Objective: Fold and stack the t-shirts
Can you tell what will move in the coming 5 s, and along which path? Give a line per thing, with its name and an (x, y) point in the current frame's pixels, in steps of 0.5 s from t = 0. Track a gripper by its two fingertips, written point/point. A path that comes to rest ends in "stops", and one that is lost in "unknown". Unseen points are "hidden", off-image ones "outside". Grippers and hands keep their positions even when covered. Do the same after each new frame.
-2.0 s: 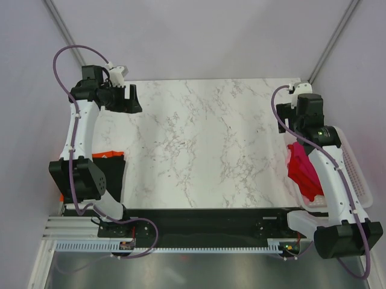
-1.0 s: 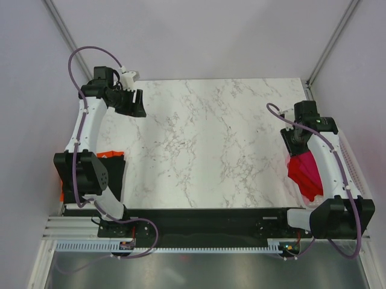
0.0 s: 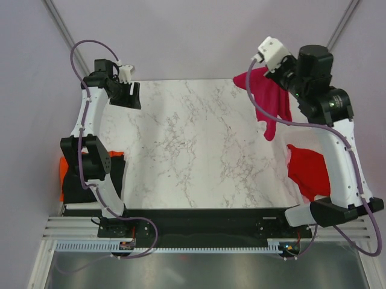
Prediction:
magenta t-shirt: (270, 98) (210, 123) (218, 128) (218, 128) (217, 127) (216, 125) (208, 119) (218, 134) (224, 140) (225, 140) (221, 137)
robot's left gripper: (126, 105)/(140, 107) (117, 105)/(128, 106) (123, 114)/(135, 115) (128, 123)/(138, 125) (130, 127)/(140, 128) (126, 126)/(136, 127) (127, 119)/(136, 120) (146, 117)/(153, 118) (177, 131)/(183, 133) (178, 134)/(181, 135) (177, 131)/(177, 131)
robot's right gripper: (279, 66)/(279, 66) (217, 89)/(217, 89) (232, 100)/(237, 92) (212, 154)/(212, 147) (206, 154)/(206, 148) (205, 146)/(205, 146) (204, 66)/(204, 66) (248, 80)/(248, 80) (245, 97)/(245, 97) (245, 99)/(245, 99) (246, 96)/(246, 96)

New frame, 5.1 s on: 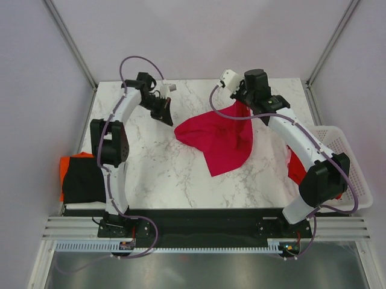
magenta t-shirt: (220, 136) (229, 126) (235, 135) (236, 137) (237, 137) (226, 133) (208, 131) (215, 151) stops
robot's left gripper: (172, 124)/(172, 124) (148, 108)/(154, 113) (175, 123)/(181, 124) (199, 127)/(204, 129) (205, 128)/(207, 129) (194, 121)/(194, 121) (167, 130)/(167, 130) (160, 109)/(163, 113) (159, 135)/(164, 139) (161, 143)/(165, 146) (162, 145)/(165, 146)
robot's right gripper: (247, 91)/(247, 91) (264, 77)/(264, 77) (256, 90)/(256, 90) (258, 94)/(258, 94) (260, 95)/(260, 95) (260, 94)/(260, 94) (256, 102)/(256, 102) (245, 107)/(245, 107) (242, 112)/(242, 112) stops

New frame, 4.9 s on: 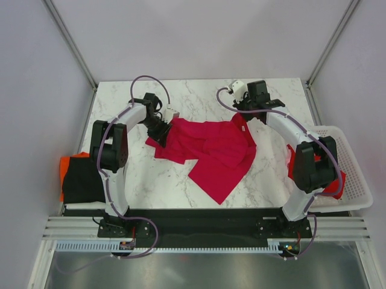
robot's left gripper: (162, 145)/(165, 146) (161, 145)/(163, 146) (160, 143)/(160, 144) (158, 139)/(158, 139) (157, 137)/(157, 137) (157, 137)/(157, 137) (156, 137)/(156, 137) (156, 137)/(156, 137) (156, 137)/(156, 137) (156, 138)/(156, 138) (151, 127)/(151, 127)
robot's right gripper: (242, 114)/(242, 114) (242, 114)/(242, 114) (242, 115)/(242, 115) (243, 115)/(246, 113) (238, 143)/(240, 136) (233, 164)/(234, 157) (234, 169)/(234, 163) (234, 172)/(234, 165) (232, 167)/(232, 167) (232, 162)/(232, 162) (247, 113)/(247, 113)

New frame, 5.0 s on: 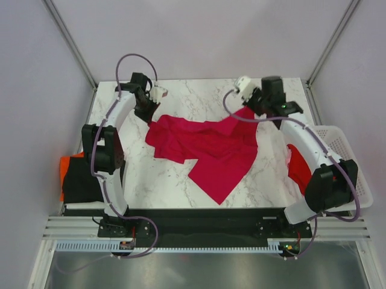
magenta t-shirt: (212, 151) (208, 120) (213, 111) (225, 109) (222, 122) (202, 151) (204, 146) (205, 141) (203, 134) (203, 135) (203, 138)
robot's left gripper: (150, 123)/(150, 123) (126, 65)/(126, 65) (108, 53)/(108, 53) (80, 58)/(80, 58) (75, 43)/(75, 43) (135, 86)/(135, 86) (144, 94)/(144, 94) (144, 89)/(144, 89) (143, 84)/(143, 84) (139, 90)/(139, 90) (135, 91)/(135, 91)
robot's right gripper: (251, 105)/(251, 105) (278, 47)/(278, 47) (309, 30)/(309, 30) (360, 40)/(360, 40) outside (271, 64)/(271, 64) (252, 78)/(252, 78) (252, 66)/(252, 66) (254, 63)/(254, 63) (258, 72)/(258, 72) (264, 84)/(264, 84)

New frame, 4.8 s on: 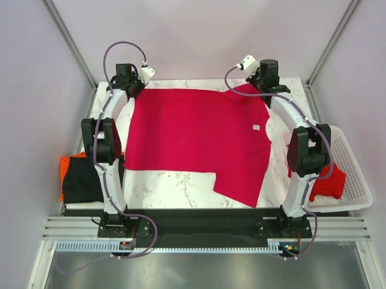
magenta t-shirt: (203, 136) (203, 140) (203, 143) (203, 145) (203, 146) (203, 146) (203, 146) (203, 146) (203, 146) (203, 145) (205, 129)
robot's left gripper: (137, 90)/(137, 90) (134, 94)/(134, 94) (135, 100)/(135, 100) (135, 119)/(135, 119) (126, 108)/(132, 114) (130, 105)/(139, 108) (126, 106)/(136, 108) (128, 109)/(137, 110) (130, 109)/(136, 109) (138, 108)/(138, 108) (136, 97)/(136, 97)
robot's right gripper: (262, 80)/(262, 80) (266, 84)/(266, 84) (267, 98)/(267, 98) (261, 119)/(261, 119) (257, 120)/(262, 117) (262, 108)/(266, 106) (260, 107)/(264, 105) (263, 109)/(267, 107) (262, 108)/(262, 108) (262, 108)/(262, 108) (266, 97)/(266, 97)

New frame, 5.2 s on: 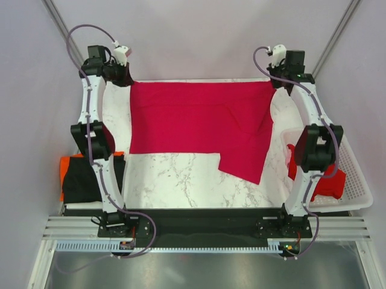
magenta t-shirt: (206, 122) (218, 101) (221, 133) (205, 151) (205, 142) (205, 139) stops
robot's left gripper: (133, 83)/(133, 83) (124, 83)/(124, 83) (113, 81)/(113, 81) (138, 114)/(138, 114) (136, 106)/(136, 106) (132, 99)/(135, 100) (122, 105)/(128, 108) (130, 131)/(134, 135) (130, 133)/(135, 136) (131, 134)/(135, 137) (129, 137)/(133, 140)
robot's right gripper: (273, 81)/(273, 81) (298, 67)/(298, 67) (310, 72)/(310, 72) (267, 108)/(267, 108) (264, 99)/(264, 99) (265, 90)/(271, 88) (264, 111)/(270, 107) (255, 177)/(255, 168) (261, 187)/(259, 179) (263, 194)/(261, 187) (262, 191)/(260, 186)

